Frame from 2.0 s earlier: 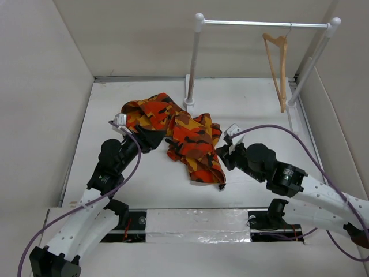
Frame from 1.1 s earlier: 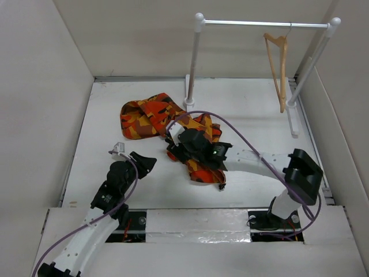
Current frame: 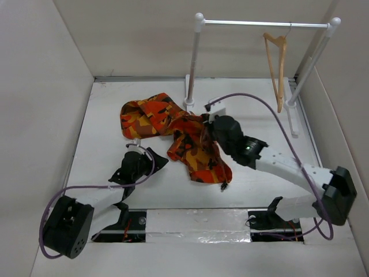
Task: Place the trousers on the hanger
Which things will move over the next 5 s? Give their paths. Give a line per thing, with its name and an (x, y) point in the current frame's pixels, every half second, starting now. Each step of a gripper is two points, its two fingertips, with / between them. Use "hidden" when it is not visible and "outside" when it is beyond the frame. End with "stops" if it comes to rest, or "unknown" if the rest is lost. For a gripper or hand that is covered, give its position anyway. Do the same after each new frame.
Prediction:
orange camouflage trousers: (178, 135) (186, 137) (201, 148) (212, 157) (213, 162) stops
robot's left gripper: (160, 164)/(167, 160) (177, 154)/(178, 154) (159, 143)/(160, 143) (144, 151)/(145, 151) (122, 156)/(128, 155) (138, 148)/(146, 146) (138, 146)/(149, 138) (134, 147)/(142, 136) (146, 128)/(147, 127) (156, 124)/(165, 120) (151, 140)/(162, 136)
robot's right gripper: (210, 122)/(210, 122) (242, 124)/(242, 124) (264, 125)/(264, 125) (294, 134)/(294, 134) (295, 121)/(310, 131) (209, 141)/(209, 141) (180, 161)/(187, 154) (193, 170)/(200, 163) (197, 167)/(204, 161) (201, 164)/(208, 158) (204, 152)/(204, 152)

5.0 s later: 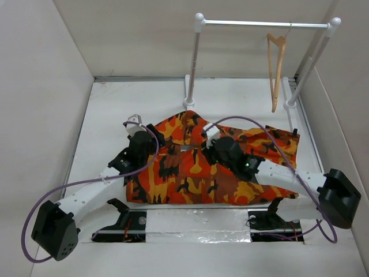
robot's left gripper: (151, 140)/(162, 135) (136, 128)/(145, 123) (140, 139)/(149, 135) (143, 142)/(151, 138) (150, 141)/(159, 137) (170, 150)/(179, 147) (175, 157)/(182, 155) (178, 155)/(183, 153) (175, 147)/(177, 147) (128, 102)/(129, 101) (71, 85)/(72, 84)
robot's right gripper: (202, 151)/(202, 150) (166, 142)/(173, 136) (170, 142)/(175, 138) (174, 139)/(174, 139) (203, 116)/(203, 116) (246, 148)/(246, 148) (245, 148)/(245, 148) (245, 148)/(245, 148) (244, 148)/(244, 148) (221, 150)/(234, 146) (231, 142)/(235, 141)

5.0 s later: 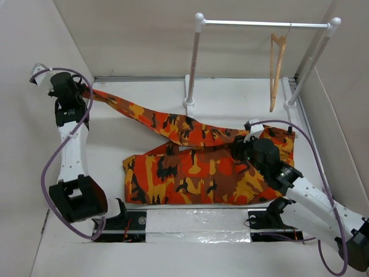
robot's left gripper: (71, 84)/(73, 82) (79, 101)/(80, 100) (81, 91)/(82, 89) (73, 79)/(74, 77) (64, 68)/(64, 66) (61, 64)/(61, 62) (62, 66)/(62, 64) (62, 68)/(63, 66) (66, 94)/(67, 92) (77, 104)/(78, 103) (63, 88)/(64, 86)
robot's right gripper: (228, 143)/(235, 141) (261, 137)/(265, 138) (259, 132)/(272, 137) (257, 119)/(269, 123) (250, 124)/(251, 125) (202, 143)/(213, 130) (203, 146)/(209, 137) (200, 153)/(201, 151) (203, 122)/(203, 122) (203, 103)/(203, 103) (206, 120)/(206, 120)

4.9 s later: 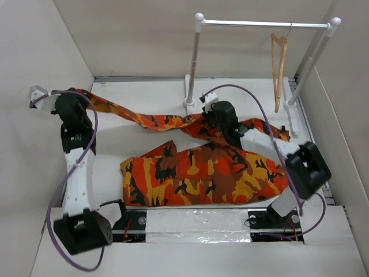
orange camouflage trousers: (206, 158) (202, 157) (202, 155) (204, 152) (205, 152) (205, 152) (204, 152) (202, 153) stops
robot's left gripper: (71, 90)/(71, 88) (59, 104)/(60, 102) (81, 113)/(82, 111) (82, 89)/(83, 87) (83, 81)/(84, 80) (84, 81)/(85, 80) (80, 83)/(81, 82) (75, 94)/(82, 86) (143, 74)/(145, 73) (196, 130)/(198, 130) (198, 147)/(201, 148)
robot's right gripper: (207, 115)/(207, 115) (220, 121)/(220, 121) (210, 101)/(210, 101) (207, 103)/(218, 98) (174, 126)/(176, 123) (176, 131)/(179, 128) (184, 134)/(184, 134) (183, 141)/(189, 133) (251, 119)/(251, 119) (281, 136)/(292, 143) (283, 135)/(292, 141)

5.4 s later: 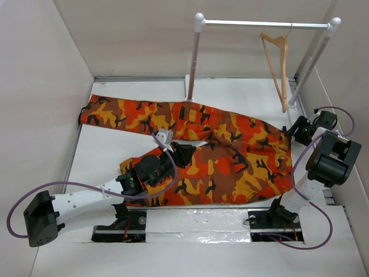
orange camouflage trousers: (200, 152) (200, 152) (203, 150) (209, 148) (212, 147) (212, 147) (212, 147) (213, 147) (214, 146) (219, 144) (222, 143)
wooden hanger: (279, 66) (279, 66) (279, 66) (279, 66) (277, 66) (274, 66) (271, 66) (279, 65) (279, 66) (275, 67) (274, 65)
robot's left gripper: (191, 145)/(195, 146) (190, 145)/(194, 146) (191, 146)/(194, 147) (189, 147)/(194, 148) (175, 138)/(181, 139) (134, 126)/(135, 126) (107, 134)/(108, 133) (108, 135)/(110, 134) (116, 134)/(118, 134) (149, 126)/(152, 125) (173, 158)/(179, 157)
robot's right gripper: (285, 133)/(294, 139) (280, 135)/(285, 137) (287, 128)/(287, 128) (300, 120)/(300, 120) (269, 115)/(273, 115) (162, 167)/(164, 164) (135, 187)/(139, 180) (143, 179)/(150, 170) (153, 175)/(153, 175) (201, 143)/(201, 143) (225, 145)/(225, 145)

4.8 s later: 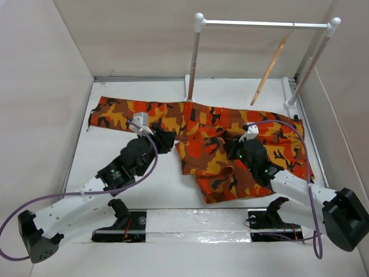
orange camouflage trousers: (222, 143) (222, 143) (223, 143) (224, 143) (223, 143) (218, 144) (211, 146) (208, 145) stops
robot's left gripper: (171, 132)/(175, 132) (179, 169)/(186, 168) (182, 170)/(191, 168) (188, 169)/(194, 168) (190, 162)/(192, 162) (145, 137)/(147, 136) (93, 140)/(94, 138) (79, 137)/(81, 135) (90, 142)/(92, 141) (94, 143)/(96, 143) (100, 143)/(102, 143)
robot's right gripper: (224, 144)/(224, 144) (228, 147)/(228, 147) (234, 148)/(234, 148) (240, 150)/(240, 150) (239, 151)/(239, 151) (214, 148)/(225, 144) (230, 148)/(230, 148) (277, 153)/(284, 158) (288, 170)/(293, 176) (294, 163)/(297, 166) (309, 156)/(315, 164)

